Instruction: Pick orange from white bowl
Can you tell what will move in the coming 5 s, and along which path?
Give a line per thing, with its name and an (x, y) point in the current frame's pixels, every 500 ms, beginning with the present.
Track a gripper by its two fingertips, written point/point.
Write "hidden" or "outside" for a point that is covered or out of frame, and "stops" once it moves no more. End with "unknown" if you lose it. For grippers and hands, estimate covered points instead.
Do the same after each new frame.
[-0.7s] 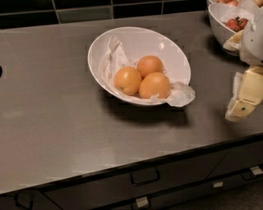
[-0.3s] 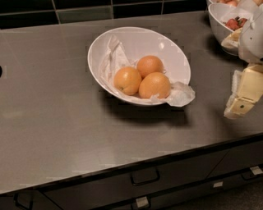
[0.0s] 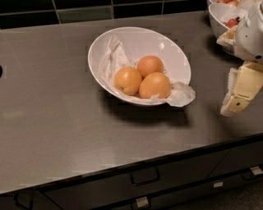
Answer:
robot gripper: (226, 114)/(218, 41) (210, 104)/(201, 36) (196, 100)/(190, 36) (182, 99)/(180, 39) (169, 98)/(171, 41) (159, 94)/(164, 48) (149, 91)/(157, 55) (149, 93)/(158, 59) (152, 97)/(162, 62) (149, 101)/(160, 69) (148, 102)/(159, 70)

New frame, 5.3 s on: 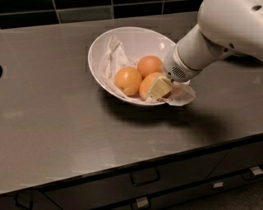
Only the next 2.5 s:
large orange: (155, 87) (155, 87) (155, 87) (155, 87) (155, 85) (151, 80)
robot gripper: (147, 102)/(158, 71) (147, 102)/(156, 74) (147, 102)/(155, 77) (147, 101)/(155, 77) (146, 100)/(154, 74) (143, 96)/(151, 68)

